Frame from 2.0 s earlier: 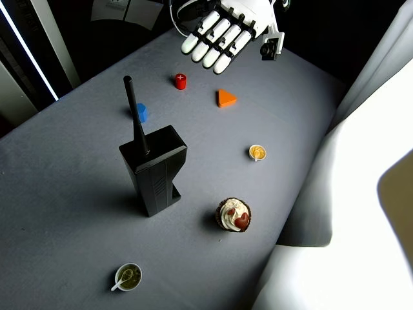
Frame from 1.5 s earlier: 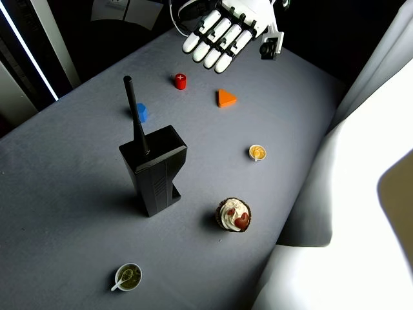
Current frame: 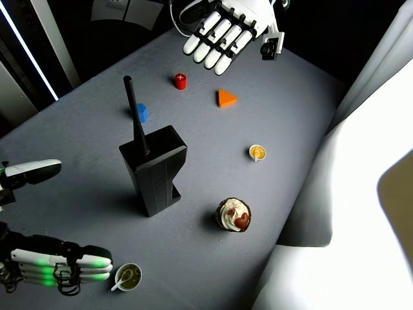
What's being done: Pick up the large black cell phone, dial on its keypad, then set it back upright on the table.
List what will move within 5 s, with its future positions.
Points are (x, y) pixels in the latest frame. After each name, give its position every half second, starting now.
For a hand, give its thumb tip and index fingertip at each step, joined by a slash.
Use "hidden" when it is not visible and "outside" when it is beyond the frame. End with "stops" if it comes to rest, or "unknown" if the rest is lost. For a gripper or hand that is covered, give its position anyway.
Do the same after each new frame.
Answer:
large black cell phone: (154, 165) (154, 165) (154, 165) (154, 165) (154, 165) (154, 165) (153, 165) (150, 163) (141, 149) (132, 135) (123, 127)
left robot hand: (60, 165)/(110, 260) (79, 153)/(135, 243) (98, 140)/(159, 225) (112, 136)/(173, 216) (125, 132)/(188, 206) (134, 132)/(196, 191) (141, 142)/(197, 173) (140, 139)/(189, 162) (123, 128)/(185, 144) (107, 117)/(181, 125) (96, 112)/(175, 115)
right robot hand: (181, 17)/(186, 52) (182, 18)/(186, 52) (182, 19)/(187, 52) (183, 19)/(188, 52) (184, 19)/(189, 52) (185, 18)/(191, 52) (185, 18)/(192, 51) (187, 20)/(191, 51) (193, 30)/(190, 50) (200, 40)/(188, 49) (206, 47)/(186, 53)

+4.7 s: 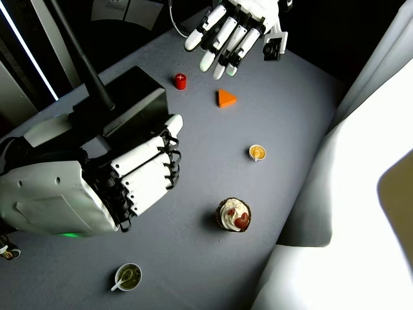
large black cell phone: (128, 129) (121, 126) (118, 126) (123, 125) (127, 124) (128, 126) (128, 124) (128, 122) (132, 127) (128, 138) (114, 157)
left robot hand: (100, 113)/(179, 118) (93, 112)/(172, 113) (92, 112)/(169, 111) (99, 110)/(172, 109) (103, 110)/(174, 108) (104, 112)/(175, 111) (105, 110)/(174, 109) (105, 108)/(173, 106) (109, 112)/(176, 110) (104, 124)/(173, 121) (86, 147)/(159, 140)
right robot hand: (203, 44)/(187, 48) (209, 50)/(185, 57) (208, 61)/(176, 72) (196, 83)/(163, 98) (187, 99)/(157, 115) (183, 105)/(154, 120) (186, 101)/(157, 118) (189, 98)/(161, 115) (187, 94)/(159, 110) (185, 86)/(158, 100) (185, 73)/(159, 85)

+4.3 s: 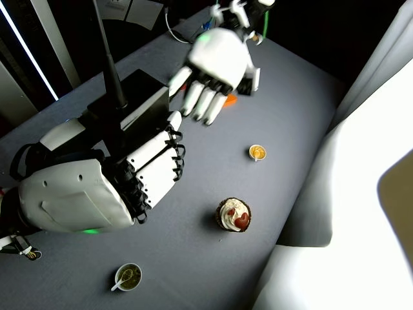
large black cell phone: (134, 130) (120, 149) (108, 167) (112, 178) (115, 189) (119, 191) (124, 186) (128, 182) stops
left robot hand: (112, 115)/(178, 114) (93, 138)/(164, 133) (80, 157)/(154, 150) (85, 166)/(156, 163) (90, 175)/(157, 176) (97, 176)/(161, 179) (105, 170)/(167, 174) (111, 167)/(171, 170) stops
right robot hand: (185, 92)/(157, 107) (185, 78)/(159, 91) (188, 66)/(167, 82) (203, 56)/(199, 100) (218, 45)/(232, 118) (227, 43)/(247, 126) (232, 47)/(250, 127) (236, 51)/(251, 127) stops

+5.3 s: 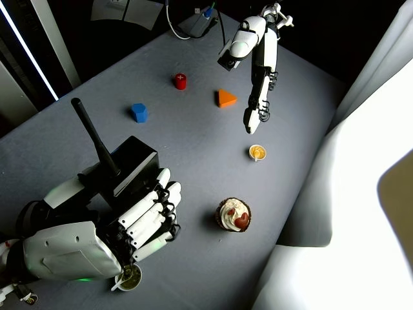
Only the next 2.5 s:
left robot hand: (106, 165)/(167, 169) (105, 163)/(176, 174) (114, 150)/(194, 196) (71, 135)/(180, 212) (5, 128)/(132, 229) outside
right robot hand: (235, 53)/(248, 125) (235, 53)/(247, 125) (234, 56)/(246, 125) (233, 55)/(245, 126) (227, 57)/(240, 127) (220, 56)/(231, 127)

